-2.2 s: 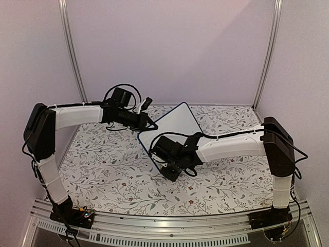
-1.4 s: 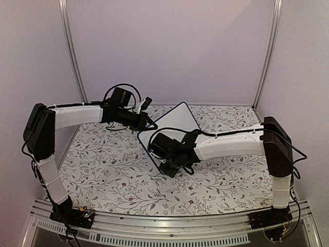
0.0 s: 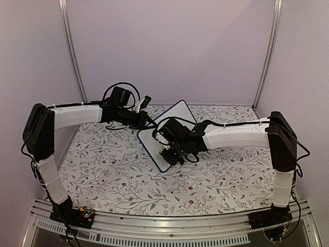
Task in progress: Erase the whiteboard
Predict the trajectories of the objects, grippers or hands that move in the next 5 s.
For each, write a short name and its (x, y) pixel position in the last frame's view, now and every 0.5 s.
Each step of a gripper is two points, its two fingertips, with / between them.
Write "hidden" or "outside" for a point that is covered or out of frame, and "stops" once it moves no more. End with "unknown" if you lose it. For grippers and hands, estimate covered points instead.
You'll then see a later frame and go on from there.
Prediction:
yellow and black eraser: (167, 155) (176, 167) (177, 145) (177, 151) (179, 159) (174, 150) (168, 141) (167, 138) (168, 141) stops
robot's right gripper: (167, 156)/(170, 153) (176, 167)/(179, 164) (177, 148)/(180, 145) (173, 149)/(176, 147) (178, 159)/(181, 157) (178, 160)/(181, 157) (166, 136)/(169, 134) (166, 137)/(170, 135) (169, 143)/(173, 141) stops

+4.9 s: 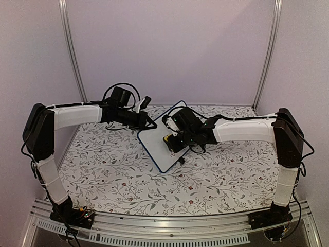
yellow and black eraser: (170, 143) (169, 144) (169, 146) (171, 150) (175, 158) (179, 161) (178, 151) (180, 154) (179, 151) (178, 155) (176, 170)
robot's right gripper: (169, 144)/(172, 141) (169, 145)/(173, 143) (168, 145)/(172, 143) (169, 149)/(173, 147) (174, 160)/(178, 158) (179, 166)/(182, 164) (177, 150)/(181, 148) (181, 156)/(184, 154) (181, 152)/(184, 150) (176, 152)/(180, 151) (177, 170)/(180, 167)

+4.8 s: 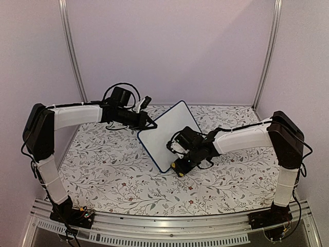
yellow and black eraser: (178, 169) (173, 173) (177, 156) (185, 127) (181, 142) (185, 150) (185, 147) (181, 146) (187, 152) (187, 145) (187, 148)
robot's right gripper: (177, 169)/(180, 167) (172, 174)/(175, 172) (177, 156)/(180, 154) (184, 127)/(188, 126) (179, 144)/(182, 142) (185, 153)/(188, 151) (186, 151)/(189, 149) (181, 148)/(184, 146) (190, 157)/(193, 155) (186, 145)/(189, 143) (187, 151)/(191, 149)

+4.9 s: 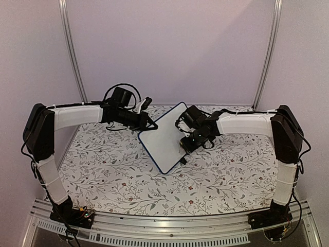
yellow and black eraser: (186, 146) (194, 159) (193, 158) (192, 159) (191, 146) (189, 145) (188, 146) (187, 150) stops
robot's right gripper: (185, 148)/(189, 146) (193, 160)/(196, 158) (181, 142)/(184, 140) (191, 161)/(195, 159) (188, 146)/(192, 144) (187, 147)/(190, 145) (187, 148)/(190, 146) (185, 146)/(189, 144) (182, 158)/(185, 156) (183, 157)/(186, 155) (190, 153)/(193, 151)

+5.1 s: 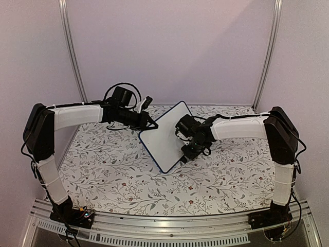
yellow and black eraser: (188, 151) (185, 153) (185, 153) (188, 154) (189, 150) (185, 140) (185, 136) (185, 133) (189, 140) (190, 145) (189, 147)
robot's right gripper: (189, 154)/(193, 152) (184, 155)/(187, 152) (191, 151)/(194, 149) (186, 143)/(189, 140) (190, 158)/(193, 156) (183, 134)/(186, 132) (187, 143)/(191, 142) (181, 128)/(184, 126) (188, 143)/(191, 142) (187, 143)/(190, 142) (188, 154)/(191, 153)

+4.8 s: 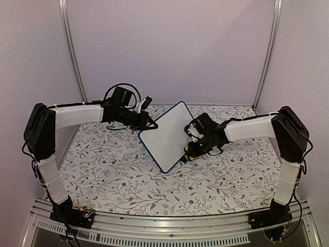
yellow and black eraser: (190, 153) (186, 137) (194, 148) (189, 139) (194, 146) (189, 136) (196, 145) (194, 141) (194, 139) (198, 145) (196, 138)
robot's right gripper: (188, 154)/(191, 153) (185, 137)/(188, 136) (193, 153)/(197, 152) (188, 140)/(191, 139) (191, 146)/(194, 145) (189, 142)/(193, 141) (191, 144)/(194, 143) (193, 145)/(196, 144) (192, 142)/(196, 141) (195, 145)/(198, 144) (194, 142)/(198, 141)

